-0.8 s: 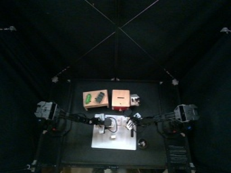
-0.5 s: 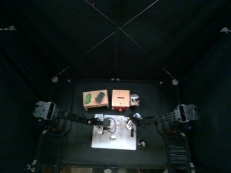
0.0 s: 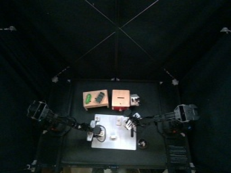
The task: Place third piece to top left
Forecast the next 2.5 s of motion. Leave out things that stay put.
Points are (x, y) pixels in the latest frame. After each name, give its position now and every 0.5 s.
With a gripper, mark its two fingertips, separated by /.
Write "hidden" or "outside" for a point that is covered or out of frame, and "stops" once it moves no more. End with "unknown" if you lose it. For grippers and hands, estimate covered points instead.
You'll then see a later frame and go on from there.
small light wooden piece: (102, 134) (100, 132) (98, 130) (96, 129) stops
left gripper: (102, 131)/(101, 136) (100, 130)/(99, 134) (98, 128)/(98, 132) (97, 127)/(96, 131) stops

